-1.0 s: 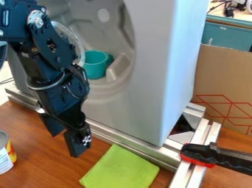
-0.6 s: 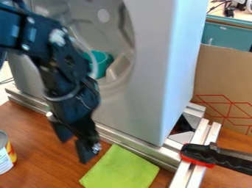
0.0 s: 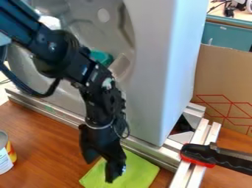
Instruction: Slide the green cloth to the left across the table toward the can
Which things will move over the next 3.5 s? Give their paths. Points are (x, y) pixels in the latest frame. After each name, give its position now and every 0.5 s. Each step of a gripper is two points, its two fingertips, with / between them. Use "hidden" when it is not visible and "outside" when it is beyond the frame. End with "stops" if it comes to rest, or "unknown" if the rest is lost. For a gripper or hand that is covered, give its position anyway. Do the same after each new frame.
green cloth: (120, 174) (120, 174) (120, 174) (92, 170) (63, 165) (57, 161) stops
black robot gripper: (91, 162)/(110, 181) (102, 170)/(123, 187) (102, 172)/(122, 187) (68, 168)/(89, 184) (34, 164)/(57, 180) (29, 158)/(49, 173) (30, 139)/(54, 155) (44, 161)/(67, 180)

